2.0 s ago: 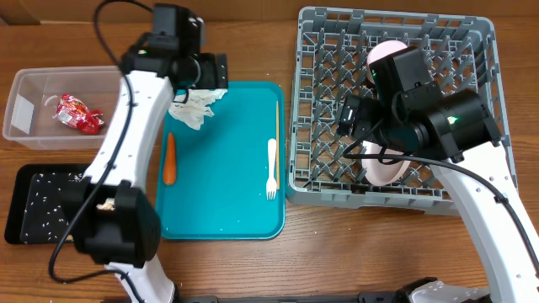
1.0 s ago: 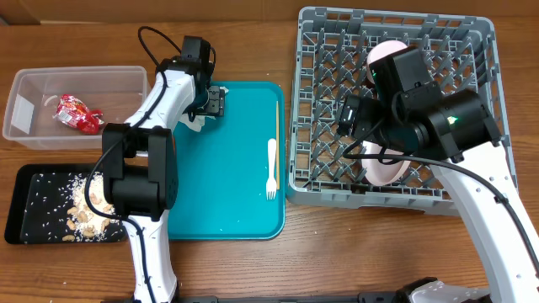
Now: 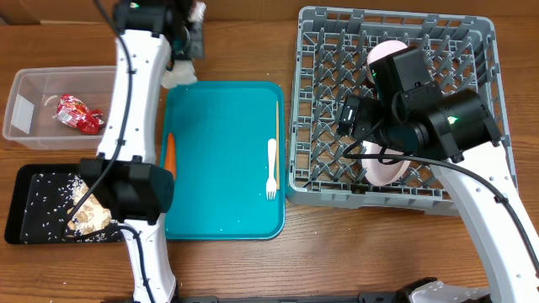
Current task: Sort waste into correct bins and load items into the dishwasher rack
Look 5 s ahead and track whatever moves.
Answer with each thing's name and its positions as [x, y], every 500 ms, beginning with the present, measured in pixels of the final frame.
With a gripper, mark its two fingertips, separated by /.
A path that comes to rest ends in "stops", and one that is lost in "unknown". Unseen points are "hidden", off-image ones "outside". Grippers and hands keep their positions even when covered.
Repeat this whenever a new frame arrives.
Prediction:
crumpled white napkin: [183, 55] [120, 90] [93, 114] [108, 118] stops
orange carrot: [170, 160] [170, 160] [170, 160] [170, 160] [170, 160] [170, 160] [173, 160] [176, 159] [179, 159] [183, 157] [191, 154]
robot's left gripper: [185, 52]/[185, 52] [68, 60]/[68, 59] [84, 108]/[85, 102] [70, 115]/[88, 77] [104, 85]/[144, 60] [153, 128]/[199, 116] [158, 154]/[200, 149] [161, 164]/[200, 162] [173, 171]/[211, 170] [174, 164]/[209, 153] [187, 159]/[201, 153]

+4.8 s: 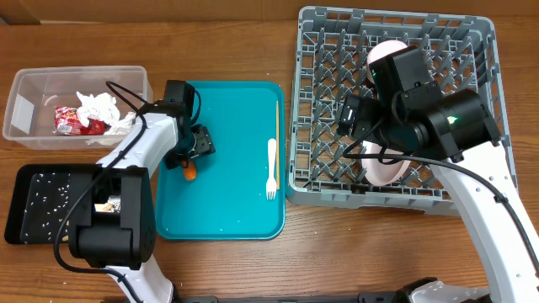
orange carrot: [186, 155] [198, 152] [188, 131] [100, 136] [59, 166] [79, 191] [87, 201] stops
robot's left gripper: [181, 160]/[205, 151] [195, 159]/[205, 157] [188, 130]/[199, 128] [88, 135]/[98, 127] [68, 192]/[72, 182] [74, 208]/[85, 182] [82, 199]/[93, 171] [116, 140]/[148, 114] [239, 138]/[279, 131] [239, 155]/[275, 151] [240, 166]/[274, 164]

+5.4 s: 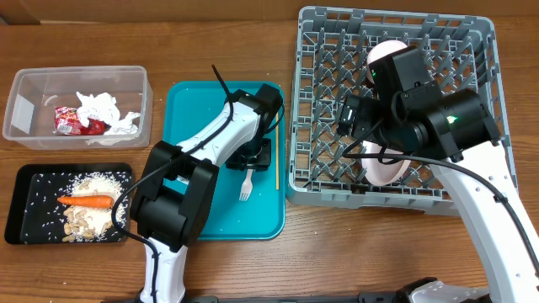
white plastic fork: [250, 172] [243, 172] [209, 143] [135, 86] [107, 92] [174, 73] [249, 65] [288, 75] [308, 84] [303, 88] [303, 88]
robot's left gripper: [237, 168]/[254, 169] [240, 175]/[245, 175] [232, 155]/[234, 155] [122, 85]/[124, 83] [89, 97]/[91, 93] [160, 76]/[161, 73] [290, 55]/[293, 55] [300, 67]/[303, 67] [291, 74]/[309, 72] [236, 99]/[279, 92] [246, 143]/[284, 137]

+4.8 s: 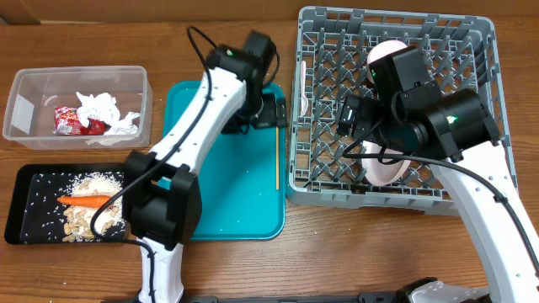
robot's left gripper: [240, 132]/[280, 127] [244, 151]/[279, 145] [161, 132]/[204, 112] [71, 172]/[107, 137] [67, 176]/[99, 138] [67, 176]/[99, 138] [67, 176]/[99, 137] [68, 171]/[99, 132] [178, 138]/[219, 117] [233, 149]/[272, 143] [242, 141]/[279, 138]
robot's right gripper: [344, 119]/[392, 132] [344, 119]/[392, 132] [344, 119]/[392, 133] [341, 116]/[388, 129] [247, 137]/[290, 131] [237, 161]/[277, 154] [257, 135]/[308, 133] [427, 75]/[485, 94] [490, 89]/outside stops

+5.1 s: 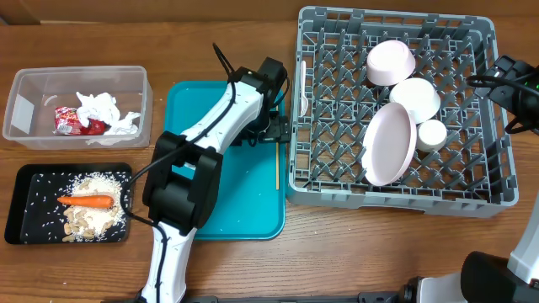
wooden chopstick: [277, 145] [266, 147] [256, 149] [245, 151] [249, 151] stops
robot's left gripper: [242, 144]/[278, 141] [239, 148]/[274, 147] [229, 150]/[246, 148] [237, 158]/[247, 157] [201, 121]/[245, 112] [72, 158]/[108, 120] [65, 166]/[100, 127] [76, 179]/[112, 142] stops
robot's right gripper: [489, 89]/outside [489, 89]/outside [490, 89]/outside [490, 89]/outside [489, 89]/outside [411, 65]/[445, 95] [239, 144]/[285, 138] [223, 153]/[257, 148] [233, 158]/[263, 153] [237, 162]/[259, 158] [243, 166]/[253, 164]

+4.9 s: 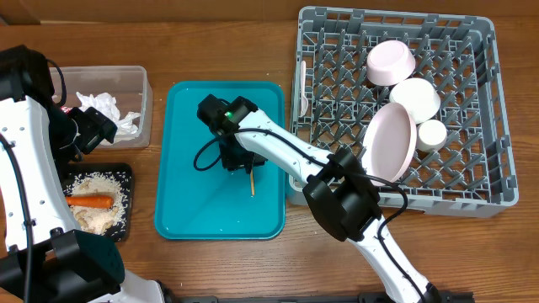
wooden chopstick: [249, 151] [257, 147] [300, 88] [319, 62] [301, 86] stops
robot's left gripper: [76, 179]/[111, 142] [76, 178]/[111, 142] [75, 178]/[111, 142] [75, 177]/[111, 141] [75, 177]/[110, 140] [83, 176]/[117, 138] stops
robot's right gripper: [240, 165]/[255, 162] [259, 163]/[259, 162] [301, 70]/[301, 70] [316, 72]/[318, 72] [301, 88]/[328, 92] [344, 82]/[395, 95] [375, 163]/[425, 184] [367, 138]/[413, 159] [371, 172]/[404, 177] [384, 169]/[418, 164] [387, 170]/[427, 169]

